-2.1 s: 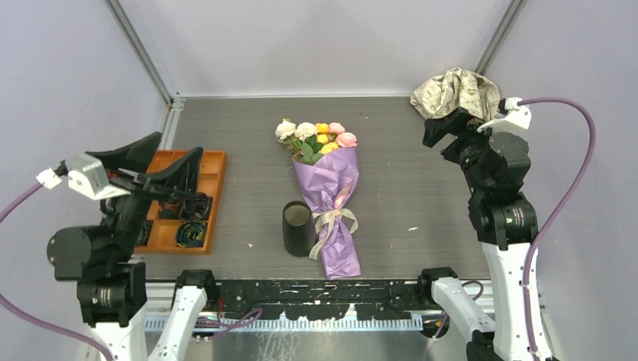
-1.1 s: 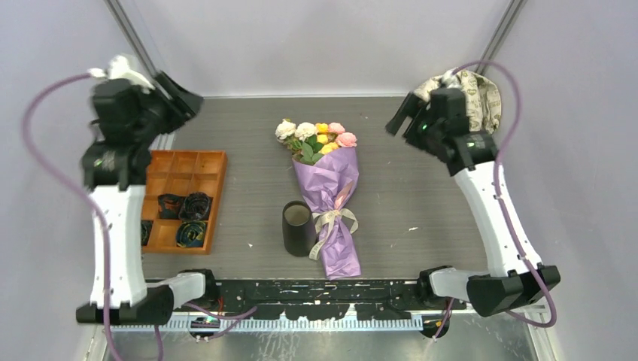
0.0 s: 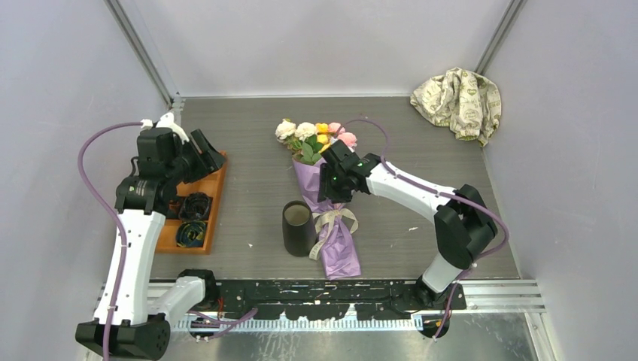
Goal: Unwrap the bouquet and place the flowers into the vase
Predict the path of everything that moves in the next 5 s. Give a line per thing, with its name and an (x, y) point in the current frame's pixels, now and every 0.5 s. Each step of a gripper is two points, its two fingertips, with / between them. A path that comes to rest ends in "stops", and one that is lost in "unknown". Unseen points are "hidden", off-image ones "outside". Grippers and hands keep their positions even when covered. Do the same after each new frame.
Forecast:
flower bouquet in purple wrapping: (326, 184) (326, 184) (326, 184) (326, 184) (326, 184) (326, 184) (326, 180) (329, 169) (339, 161) (348, 153) (351, 151)
cream ribbon: (332, 224) (332, 224) (332, 224) (332, 224) (332, 224) (332, 224) (332, 219) (334, 206) (341, 201) (348, 195) (350, 193)
robot's left gripper: (206, 166)/(224, 157) (206, 168)/(224, 160) (206, 170)/(224, 162) (211, 166)/(228, 158) (230, 154)/(245, 147) (261, 158)/(274, 153) (266, 158)/(279, 154) (266, 158)/(279, 154) (276, 152)/(290, 149) (307, 136)/(320, 135) (328, 145)/(340, 146)
robot's right gripper: (319, 201)/(331, 202) (307, 209)/(323, 210) (312, 212)/(329, 213) (324, 216)/(324, 216) (328, 196)/(328, 196) (332, 187)/(343, 186) (328, 196)/(337, 196) (351, 169)/(351, 169) (357, 156)/(369, 159) (369, 172)/(378, 174) (362, 186)/(367, 187)

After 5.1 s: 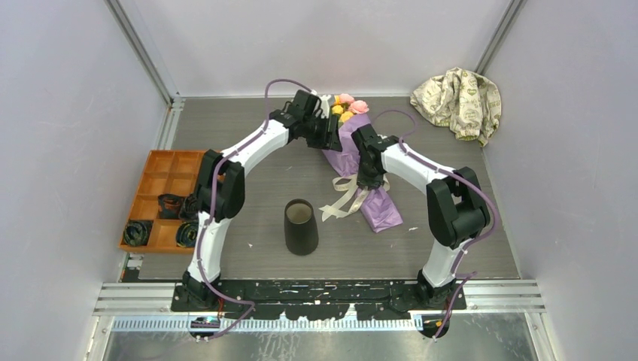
cream ribbon: (350, 193) (352, 193) (352, 193) (352, 192) (352, 191) (361, 182) (376, 169) (393, 166) (392, 181) (386, 198) (386, 198)
robot's left gripper: (330, 148)/(342, 149) (330, 157)/(342, 158) (329, 157)/(341, 158) (328, 159)/(340, 160) (328, 159)/(340, 160) (328, 160)/(340, 161) (328, 160)/(340, 161) (328, 160)/(340, 161) (328, 160)/(339, 161) (307, 150)/(321, 151) (299, 151)/(314, 152)
robot's right gripper: (363, 188)/(368, 189) (367, 187)/(374, 188) (371, 190)/(371, 190) (368, 181)/(373, 182) (370, 181)/(371, 181) (374, 167)/(374, 167) (394, 136)/(394, 136) (427, 128)/(428, 129) (433, 134)/(440, 137) (373, 163)/(382, 165) (375, 170)/(382, 171)

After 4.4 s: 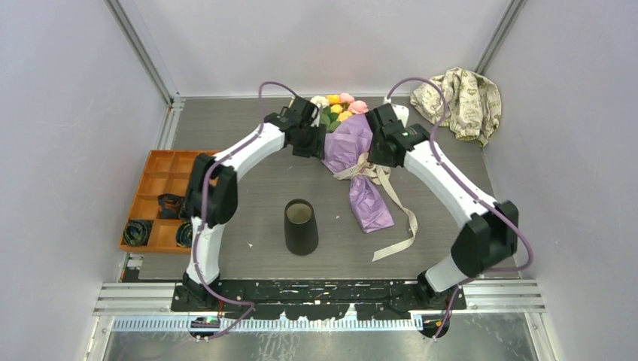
robot's left gripper: (311, 156)/(324, 157) (298, 148)/(313, 149) (305, 152)/(320, 155) (309, 152)/(323, 155) (309, 159)/(324, 162) (336, 157)/(342, 161) (345, 172)/(351, 176) (348, 176)/(354, 180) (352, 172)/(358, 176) stops
robot's right gripper: (376, 160)/(385, 162) (373, 171)/(380, 172) (378, 174)/(384, 175) (386, 157)/(386, 157) (391, 132)/(391, 132) (417, 127)/(430, 133) (410, 138)/(423, 144) (405, 140)/(418, 147) (394, 156)/(404, 161) (365, 187)/(374, 192) (365, 193)/(365, 193)

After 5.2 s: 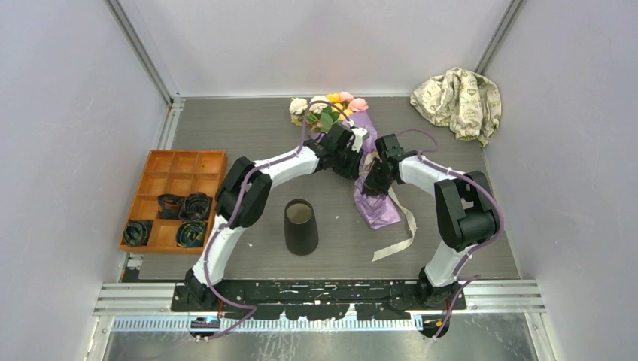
robot's left gripper: (355, 175)/(359, 177) (355, 174)/(356, 174) (342, 169)/(343, 170) (354, 161)/(360, 163) (354, 163)/(360, 167) (353, 166)/(358, 170) (348, 172)/(353, 175) (344, 169)/(349, 173) (341, 166)/(347, 171) (340, 157)/(347, 163) (344, 159)/(349, 163)
robot's right gripper: (363, 194)/(363, 194) (361, 194)/(361, 194) (361, 194)/(361, 194) (366, 184)/(378, 191) (374, 192)/(380, 195) (366, 190)/(366, 190) (359, 189)/(359, 189) (356, 188)/(356, 188) stops

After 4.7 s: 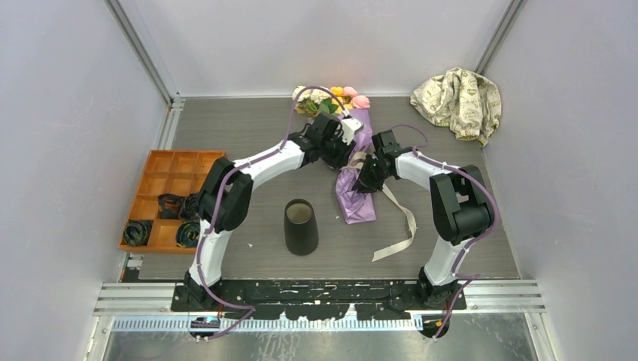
robot's left gripper: (341, 158)/(347, 163) (345, 162)/(349, 166) (342, 161)/(347, 166) (346, 166)/(348, 168) (347, 168)/(347, 169) (334, 165)/(334, 165) (339, 155)/(345, 159) (340, 162)/(345, 166) (345, 168)/(350, 171) stops

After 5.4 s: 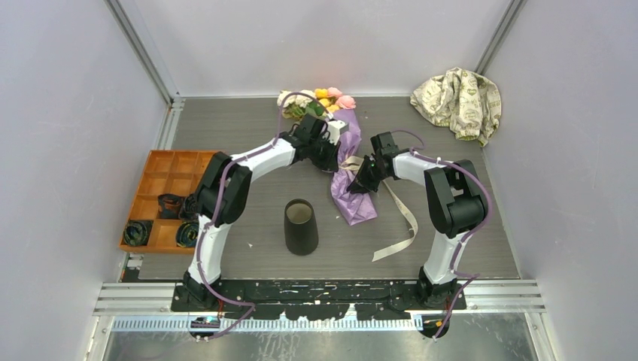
cream ribbon: (388, 194) (387, 193) (387, 193) (386, 193) (383, 192) (374, 186) (369, 182) (367, 179) stops
robot's left gripper: (337, 168)/(337, 168) (336, 165)/(337, 166) (336, 166)/(337, 166) (336, 166)/(337, 167) (330, 164)/(331, 164) (314, 152)/(314, 152) (284, 110)/(285, 110) (214, 83)/(216, 82) (258, 102)/(261, 101) (316, 111)/(324, 114) (325, 139)/(335, 147)
robot's right gripper: (350, 190)/(352, 191) (362, 179)/(369, 183) (350, 178)/(361, 182) (349, 179)/(351, 180) (354, 177)/(354, 177) (361, 179)/(361, 179) (362, 179)/(362, 179) (368, 180)/(368, 180) (366, 164)/(382, 171) (365, 158)/(380, 165) (377, 165)/(394, 173)

